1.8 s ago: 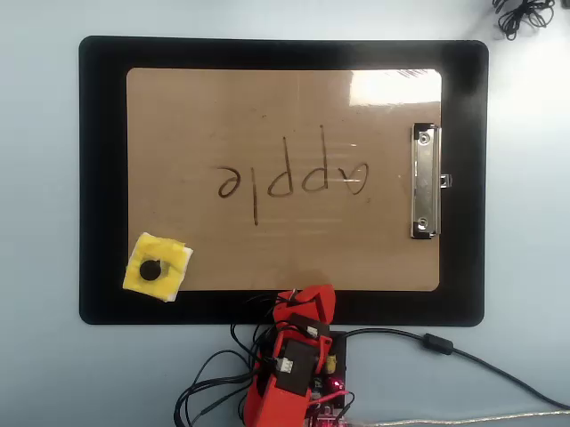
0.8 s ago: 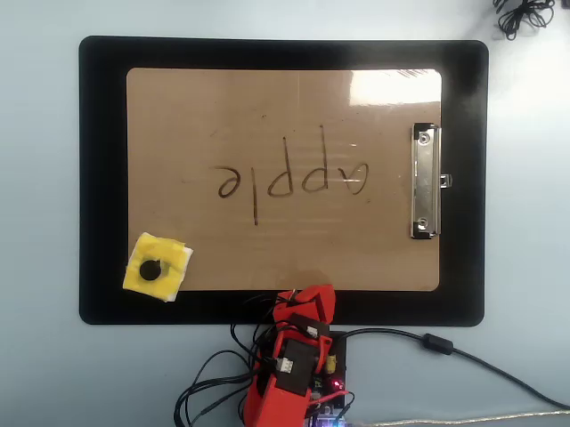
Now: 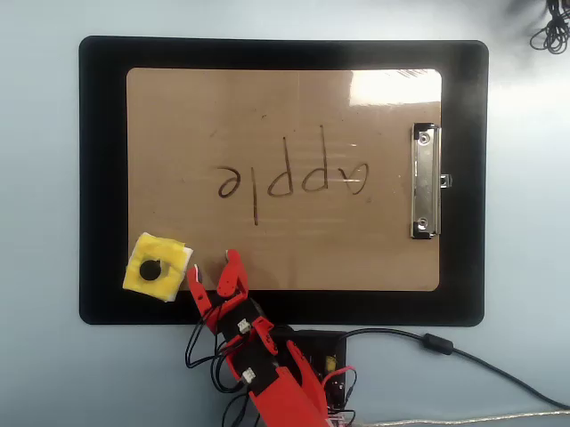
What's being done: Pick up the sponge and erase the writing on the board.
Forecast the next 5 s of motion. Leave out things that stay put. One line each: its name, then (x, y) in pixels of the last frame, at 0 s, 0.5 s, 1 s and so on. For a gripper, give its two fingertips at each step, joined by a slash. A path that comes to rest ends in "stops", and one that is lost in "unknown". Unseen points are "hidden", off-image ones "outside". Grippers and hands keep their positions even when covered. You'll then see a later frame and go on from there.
yellow sponge with black knob: (158, 267) (158, 267) (158, 267) (158, 267) (158, 267) (157, 267) (172, 258) (190, 247) (226, 236) (272, 224) (318, 212)
red robot gripper: (193, 265)/(229, 250) (142, 256)/(178, 233) (105, 262)/(138, 234) (119, 269)/(147, 239) (134, 275)/(161, 244) (129, 267)/(150, 239) (146, 252)/(163, 231) (169, 237)/(183, 224) (210, 221)/(223, 215) (264, 207)/(277, 204) (318, 192)/(330, 194)

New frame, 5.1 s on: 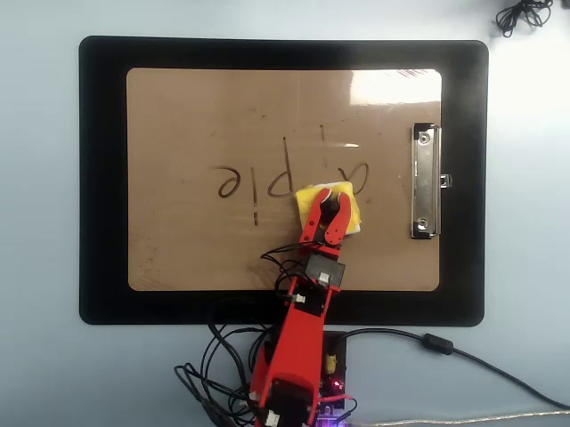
yellow sponge with black knob: (328, 210) (337, 207) (346, 203) (365, 154) (357, 161) (377, 182) (352, 193) (332, 188) (314, 204) (310, 151) (305, 112)
red robot gripper: (329, 189)/(341, 192) (338, 185)/(351, 189) (348, 182)/(361, 187) (369, 129)/(382, 134) (362, 137)/(375, 142) (382, 159)/(395, 165) (354, 171)/(368, 176) (332, 166)/(346, 171) (312, 182)/(326, 185) (307, 130)/(322, 132) (301, 91)/(315, 91)

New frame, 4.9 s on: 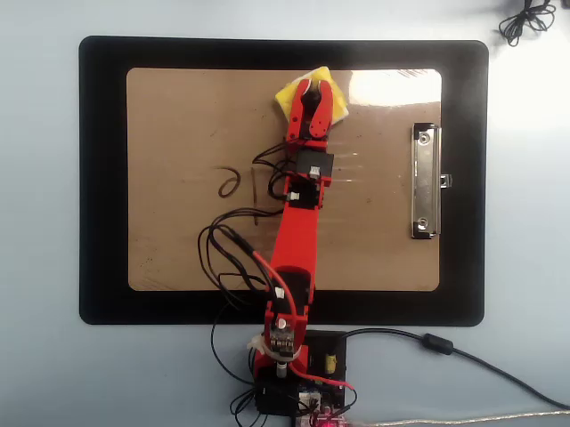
yellow sponge with black knob: (311, 100) (281, 159) (272, 213) (265, 249) (265, 238) (265, 226) (271, 231) (281, 246) (285, 150) (282, 179) (291, 168)
red robot gripper: (307, 79)/(322, 80) (273, 136)/(289, 136) (261, 191)/(277, 189) (255, 228)/(270, 225) (254, 217)/(269, 214) (253, 205)/(269, 202) (260, 210)/(276, 207) (271, 224)/(287, 222) (273, 126)/(289, 123) (271, 157)/(287, 154) (283, 145)/(299, 144)

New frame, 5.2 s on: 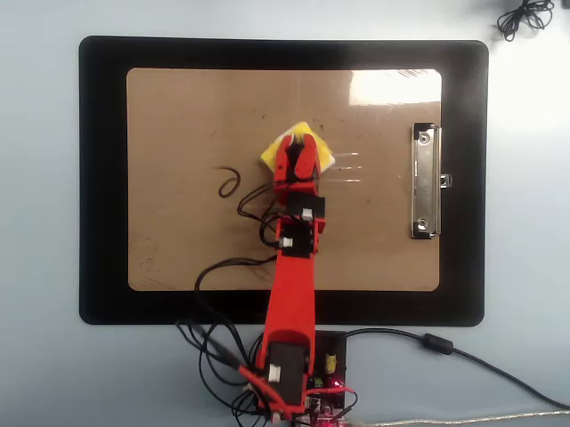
yellow sponge with black knob: (297, 158) (328, 149) (313, 147) (266, 154) (234, 175) (224, 160) (209, 166) (224, 232) (216, 194) (260, 231) (288, 218)
red robot gripper: (290, 135)/(306, 134) (322, 125)/(338, 126) (305, 124)/(321, 124) (258, 132)/(274, 130) (220, 154)/(236, 149) (209, 141)/(225, 135) (192, 148)/(208, 141) (206, 217)/(222, 209) (195, 177)/(211, 169) (244, 213)/(260, 208) (275, 199)/(291, 195)

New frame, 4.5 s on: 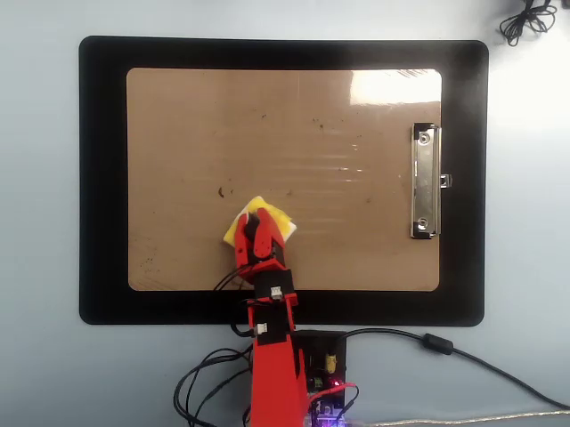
yellow sponge with black knob: (260, 231) (288, 218) (317, 205) (291, 195) (252, 186) (250, 201) (186, 237) (177, 244) (168, 250) stops
red robot gripper: (244, 213)/(260, 208) (275, 199)/(291, 195) (306, 184)/(322, 181) (278, 176)/(293, 172) (234, 170)/(248, 163) (232, 187)/(247, 180) (166, 222)/(180, 213) (153, 232)/(171, 218) (140, 243)/(161, 224) (172, 228)/(205, 213) (239, 232)/(274, 226)

